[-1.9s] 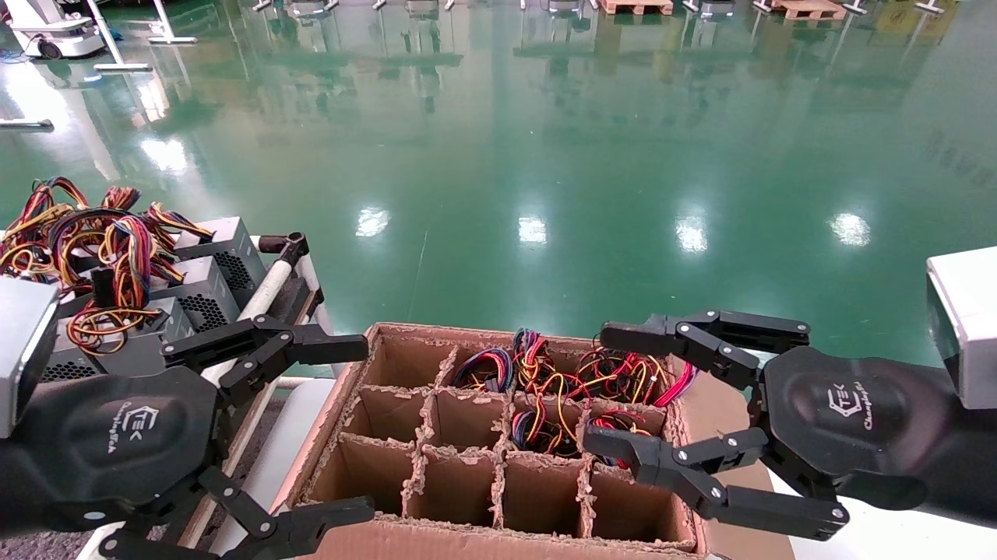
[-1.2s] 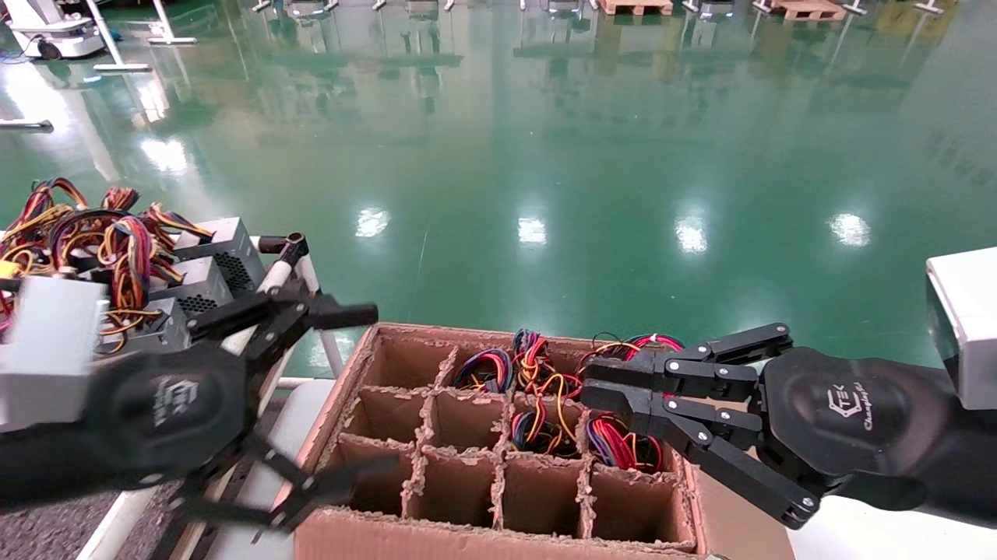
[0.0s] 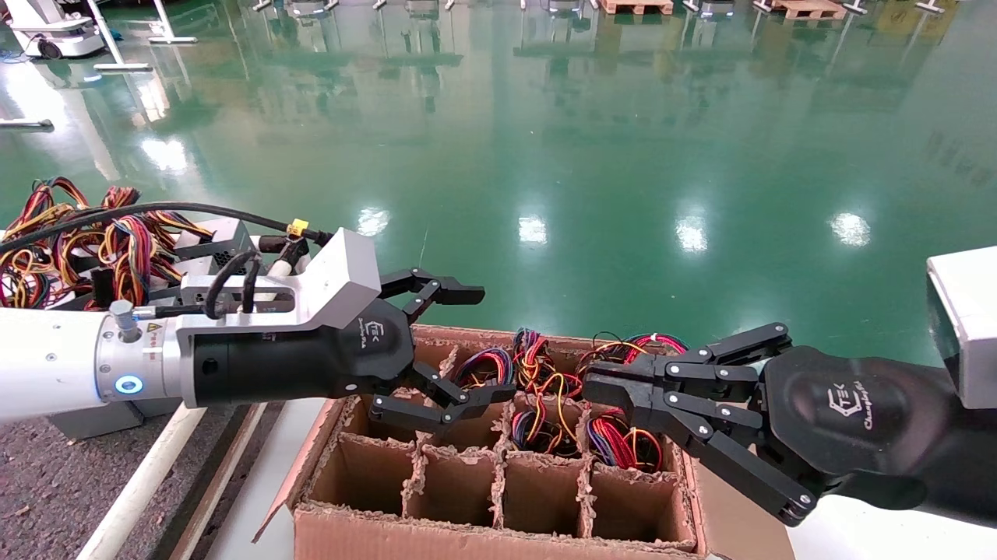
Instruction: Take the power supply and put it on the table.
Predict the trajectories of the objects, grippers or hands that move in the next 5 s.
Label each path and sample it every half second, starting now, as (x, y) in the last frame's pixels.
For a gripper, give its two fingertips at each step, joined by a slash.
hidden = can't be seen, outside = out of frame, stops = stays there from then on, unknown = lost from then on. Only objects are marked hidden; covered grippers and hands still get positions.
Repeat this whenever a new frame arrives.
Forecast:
grey power supply with coloured cables: (481, 401) (481, 401) (481, 401) (481, 401) (481, 401) (481, 401) (481, 401) (481, 400) (481, 396) (480, 391) (477, 356)
robot's left gripper: (521, 366)/(499, 292) (547, 363)/(517, 316) (563, 356)/(526, 331) (560, 353)/(519, 341) (551, 342)/(510, 340) (549, 329)/(508, 331) (545, 340)/(512, 340) (533, 348)/(517, 347) (525, 337)/(522, 337) (519, 286)/(516, 286) (510, 222)/(508, 222)
robot's right gripper: (632, 367)/(633, 361) (632, 378)/(635, 351) (639, 404)/(646, 332) (651, 426)/(659, 318) stops

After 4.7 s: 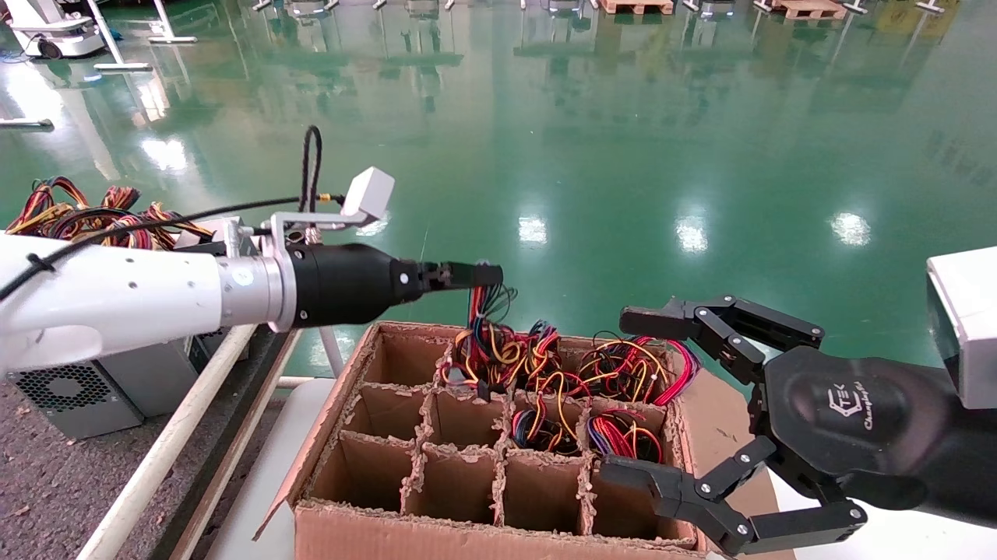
grey power supply with coloured cables: (480, 389) (475, 333) (443, 250) (369, 124) (168, 75) hidden hidden hidden hidden hidden (3, 359)
robot's left gripper: (515, 259)/(513, 259) (504, 189)/(502, 190) (468, 68)/(466, 69) outside outside outside outside outside outside outside outside

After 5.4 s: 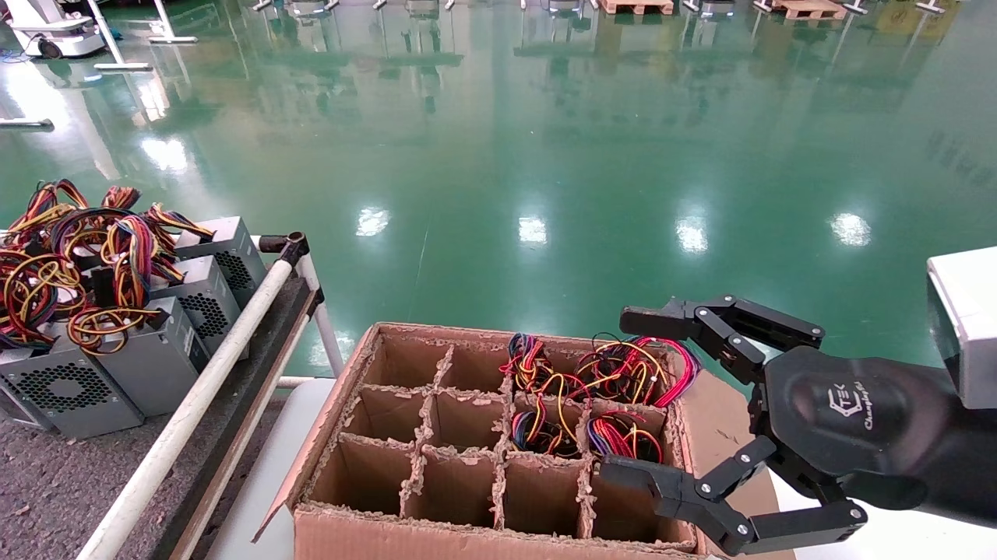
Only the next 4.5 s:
robot's left gripper: outside outside outside outside outside outside outside outside outside (293, 69)/(229, 6)

